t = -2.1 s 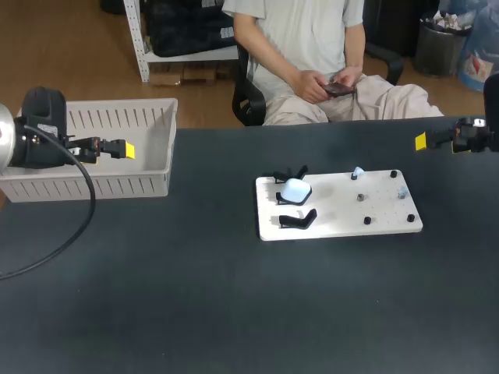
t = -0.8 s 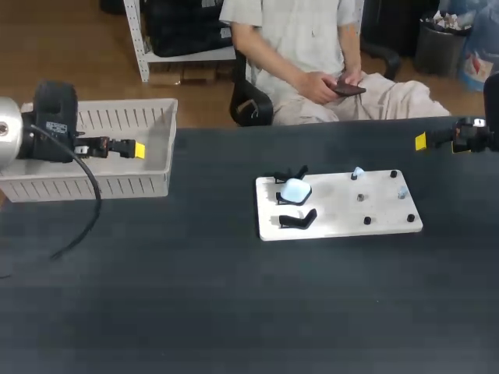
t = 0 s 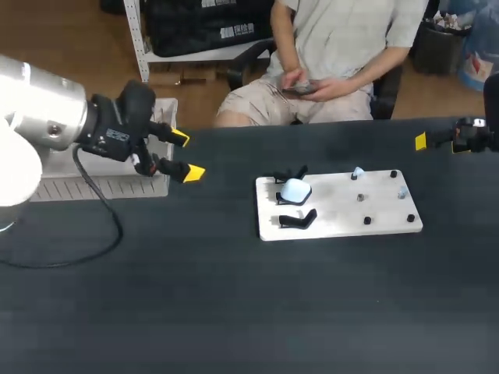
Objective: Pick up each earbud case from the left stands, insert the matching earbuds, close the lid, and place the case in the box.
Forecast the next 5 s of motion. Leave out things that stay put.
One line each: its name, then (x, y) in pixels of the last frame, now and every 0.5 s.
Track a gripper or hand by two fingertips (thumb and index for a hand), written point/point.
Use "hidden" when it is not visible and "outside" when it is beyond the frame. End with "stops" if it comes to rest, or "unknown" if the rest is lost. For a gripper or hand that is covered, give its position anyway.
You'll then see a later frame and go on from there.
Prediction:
light blue earbud case: (296, 190) (296, 190) (296, 190) (296, 190) (296, 190) (296, 190) (296, 190) (296, 190) (296, 189) (288, 175) (275, 153)
hand on the left: (303, 76)/(295, 85) (308, 77)/(299, 88) (313, 79)/(303, 91) (317, 80)/(306, 93) (324, 81)/(318, 95) (330, 82)/(329, 96) (333, 67)/(336, 81) (331, 28)/(338, 44) outside outside (281, 27)/(276, 43)
hand on the right: (314, 84)/(302, 97) (318, 86)/(311, 98) (323, 87)/(319, 99) (327, 89)/(328, 100) (333, 86)/(334, 98) (339, 84)/(340, 96) (347, 70)/(345, 80) (357, 39)/(347, 44) (363, 10)/(348, 13) (366, 0)/(356, 3) (373, 0)/(367, 4)
robot's left gripper: (184, 141)/(198, 171) (228, 152)/(234, 184) (261, 167)/(264, 196) (274, 176)/(276, 193) (278, 180)/(280, 196) (285, 185)/(286, 200) (288, 184)/(290, 200) (291, 186)/(292, 198) (293, 188)/(294, 199) (287, 172)/(288, 179) (275, 146)/(275, 155)

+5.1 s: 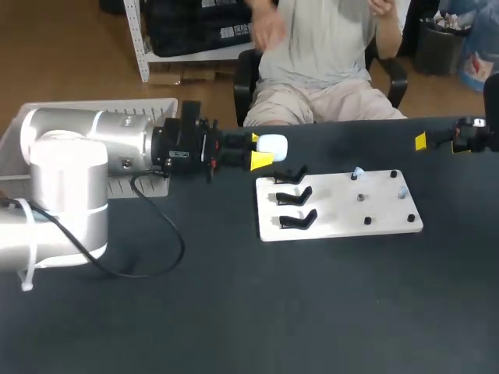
light blue earbud case: (272, 148) (266, 150) (273, 155) (284, 163) (293, 169) stops
hand on the left: (281, 27)/(276, 43) (257, 83)/(251, 90) (281, 101)/(271, 109) (282, 104)/(267, 111) (258, 82)/(245, 87) (266, 58)/(249, 55) (277, 45)/(256, 36) outside outside outside (282, 44)/(273, 34)
hand on the right: (374, 0)/(370, 4) outside outside outside outside outside (342, 5)/(320, 2) (291, 2)/(270, 1) (283, 2)/(265, 0) outside (299, 11)/(268, 30)
robot's left gripper: (272, 147)/(272, 155) (265, 149)/(266, 158) (268, 150)/(269, 159) (284, 161)/(284, 170) (293, 168)/(292, 177) stops
robot's right gripper: (420, 146)/(454, 149) (420, 146)/(454, 149) (416, 143)/(450, 146) (384, 161)/(415, 155) (355, 177)/(383, 167) (333, 184)/(364, 173) (315, 187)/(347, 176) (293, 183)/(325, 172) (292, 180)/(325, 171) (299, 179)/(331, 171) (301, 172)/(335, 165)

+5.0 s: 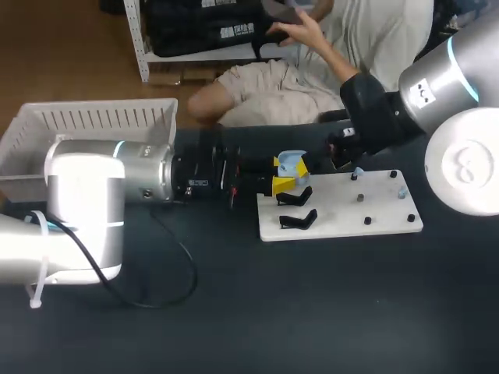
light blue earbud: (402, 192) (402, 192) (402, 192) (402, 192) (402, 192) (402, 192) (402, 192) (402, 189) (402, 185) (393, 178) (368, 169)
hand on the left: (282, 44)/(273, 34) (277, 65)/(268, 65) (272, 86)/(263, 95) (265, 102)/(255, 118) (258, 84)/(240, 102) outside outside outside outside outside outside
hand on the right: (299, 11)/(268, 30) (308, 45)/(290, 60) (318, 78)/(311, 91) (323, 111)/(326, 118) (326, 121)/(329, 127) (318, 122)/(321, 128) (316, 122)/(319, 128) outside outside outside outside
robot's right gripper: (301, 172)/(335, 165) (325, 161)/(359, 152) (383, 179)/(425, 166) (399, 193)/(432, 182) (401, 196)/(426, 188) (399, 195)/(418, 190) (402, 195)/(417, 191) (402, 195)/(413, 192) (403, 194)/(411, 192) (396, 179)/(404, 177) (364, 161)/(374, 159)

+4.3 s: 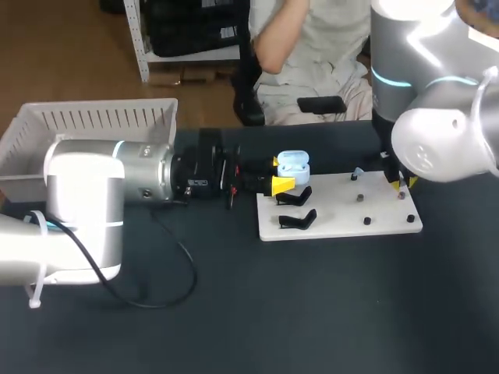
light blue earbud: (402, 182) (378, 172) (354, 163) (330, 153) (320, 153) (312, 154) (306, 156) (301, 158) stops
hand on the right: outside outside outside outside outside outside outside (370, 118)/(386, 120) (367, 106)/(379, 115) (361, 100)/(371, 111) (362, 93)/(373, 103)
robot's right gripper: (400, 186)/(408, 184) (379, 166)/(389, 165) (335, 157)/(345, 155) (328, 156)/(338, 153) (314, 146)/(324, 148) (311, 153)/(321, 155) (307, 152)/(316, 155) (301, 160)/(310, 163) (299, 159)/(307, 162) stops

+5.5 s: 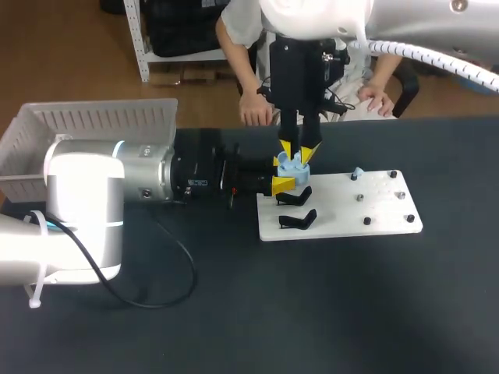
hand on the left: (271, 115)/(264, 125) (271, 116)/(264, 125) (271, 117)/(263, 125) (281, 119)/(273, 127) (291, 121)/(284, 128) (301, 122)/(294, 129) (309, 122)/(302, 129) (318, 121)/(310, 129) (328, 120)/(320, 128) (331, 119)/(323, 127) (322, 121)/(313, 128)
robot's right gripper: (298, 160)/(306, 163) (301, 160)/(309, 163) (300, 164)/(308, 167) (291, 164)/(309, 170) (299, 141)/(324, 147) (348, 137)/(373, 141) (364, 157)/(385, 161) (359, 171)/(378, 173) (354, 172)/(371, 174) stops

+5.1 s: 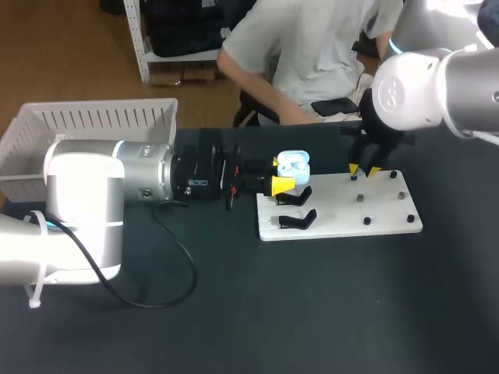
light blue earbud: (358, 172) (359, 167) (362, 158) (365, 149) (347, 152) (328, 155) (311, 157) (299, 158) (291, 158) stops
hand on the left: (321, 121)/(312, 129) (307, 121)/(299, 128) (300, 120)/(291, 128) (292, 120)/(284, 128) (286, 119)/(278, 127) (279, 117)/(272, 126) (276, 118)/(269, 126) (274, 118)/(266, 126) stops
robot's right gripper: (355, 174)/(367, 175) (355, 175)/(365, 176) (357, 173)/(364, 174) (362, 153)/(369, 154) (349, 139)/(358, 140) (317, 159)/(327, 159) (314, 162)/(324, 161) (293, 158)/(303, 157) (288, 161)/(297, 159) stops

